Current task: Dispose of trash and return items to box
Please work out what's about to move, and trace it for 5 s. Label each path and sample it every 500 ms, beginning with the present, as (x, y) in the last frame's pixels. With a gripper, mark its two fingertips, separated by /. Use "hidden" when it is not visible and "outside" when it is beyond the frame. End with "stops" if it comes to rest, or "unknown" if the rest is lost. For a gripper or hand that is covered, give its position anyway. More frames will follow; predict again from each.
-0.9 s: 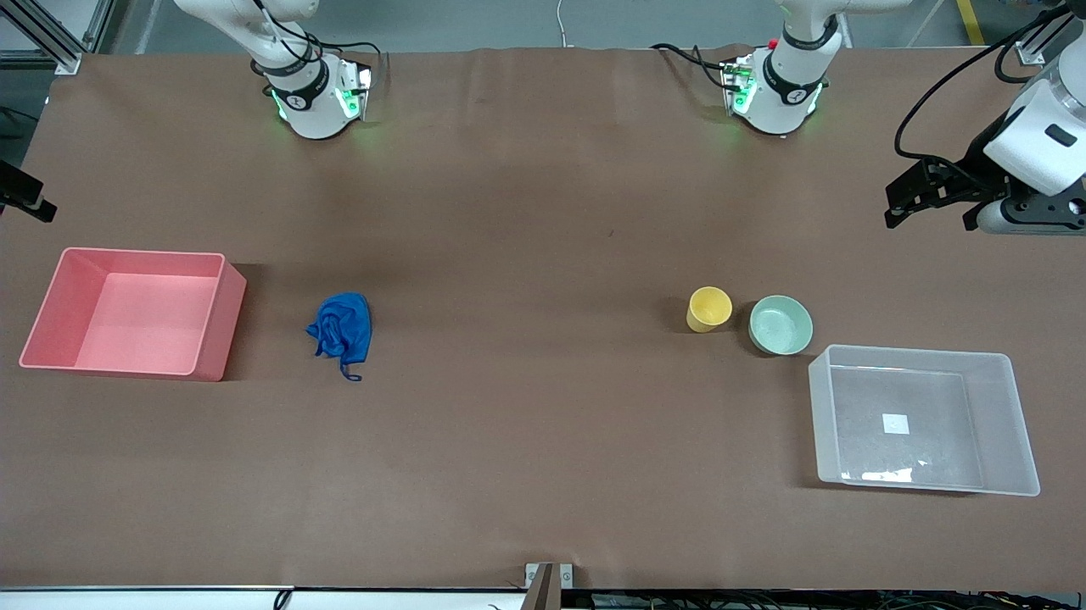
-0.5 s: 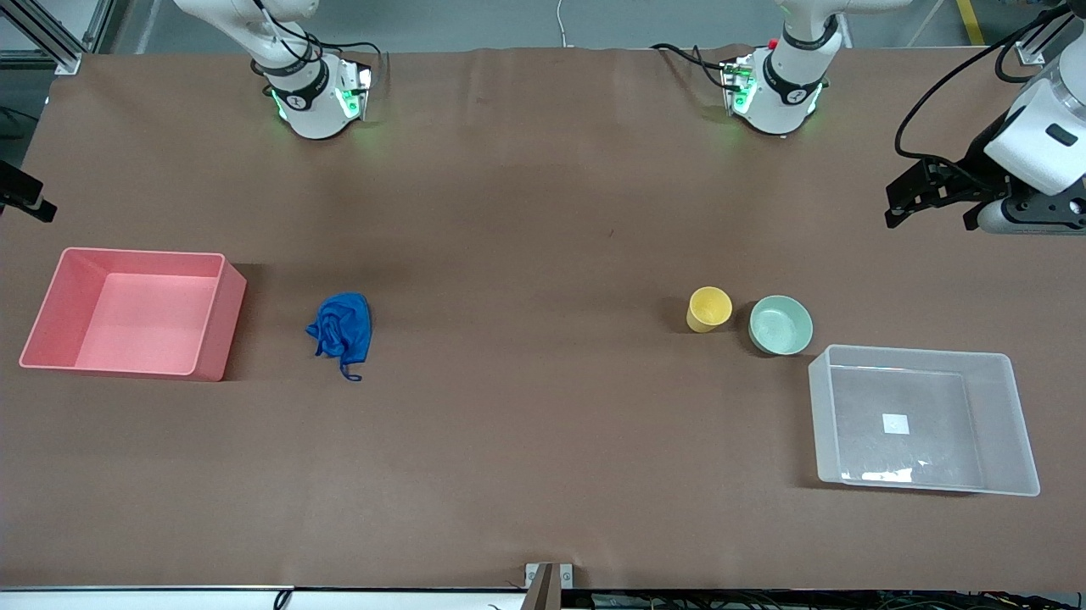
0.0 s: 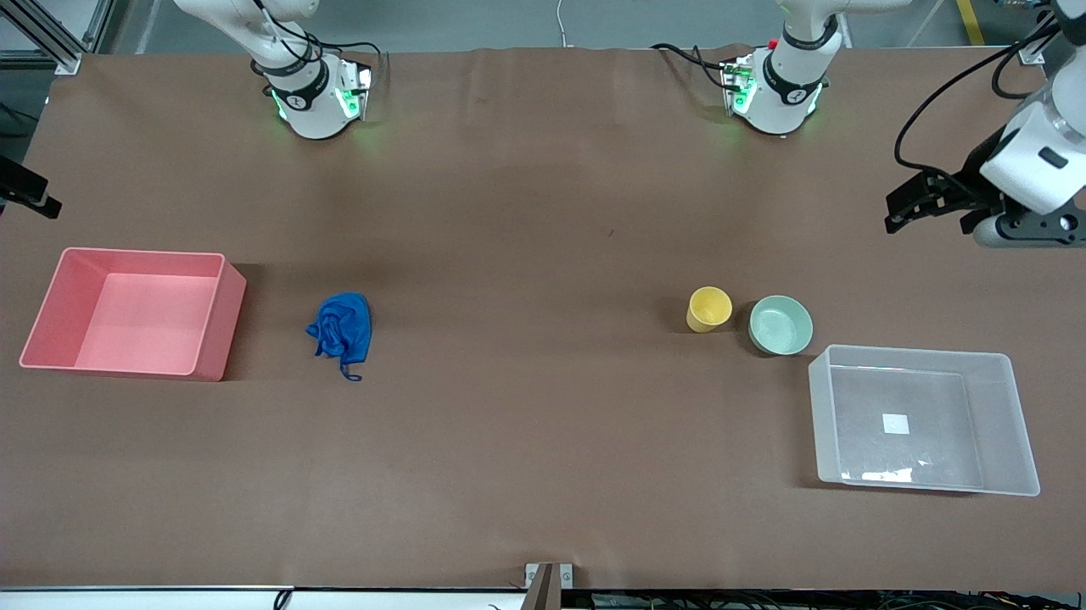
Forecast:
crumpled blue cloth: (341, 329) (341, 329) (341, 329) (341, 329) (342, 330) (316, 320) (176, 291) (152, 297) (172, 309) stops
pale green bowl: (781, 325) (781, 325) (781, 325) (781, 325) (783, 326) (812, 304) (876, 346) (889, 399) (881, 418) stops
robot's left gripper: (891, 229)/(959, 229) (844, 285)/(901, 284) (811, 312)/(858, 308) (792, 318)/(833, 314) (797, 325)/(811, 324) (837, 301)/(838, 301) (912, 339)/(914, 339) (918, 408)/(920, 408) (904, 423)/(914, 423) (921, 416)/(968, 418) (854, 353)/(910, 361)
robot's right gripper: outside/(54, 211) (153, 280)/(212, 288) (301, 323)/(347, 333) (305, 332)/(347, 341) (320, 337)/(335, 341) (309, 328)/(315, 330) (149, 293)/(157, 294) (123, 307)/(131, 306) (151, 316)/(165, 315) (96, 320)/(147, 314) (60, 287)/(121, 291)

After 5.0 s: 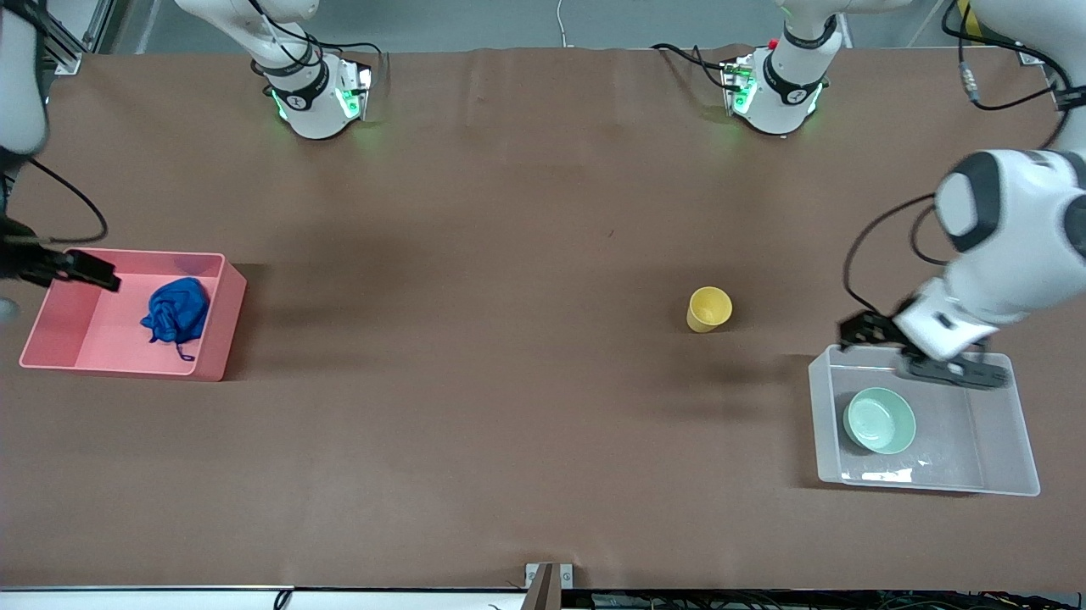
yellow cup: (708, 308) (708, 308) (711, 311) (719, 318) (768, 332) (865, 375) (887, 395) (889, 401) stops
robot's left gripper: (840, 346)/(895, 355) (739, 301)/(786, 315) (711, 295)/(744, 307) (719, 316)/(723, 318) (780, 340)/(781, 340) (897, 382)/(899, 382) (904, 403)/(906, 404) (901, 409)/(921, 414) (925, 409)/(988, 417) (910, 317)/(977, 324) (895, 233)/(968, 234)
robot's right gripper: (54, 281)/(116, 285) outside/(33, 208) outside/(54, 224) (4, 223)/(74, 226) stops

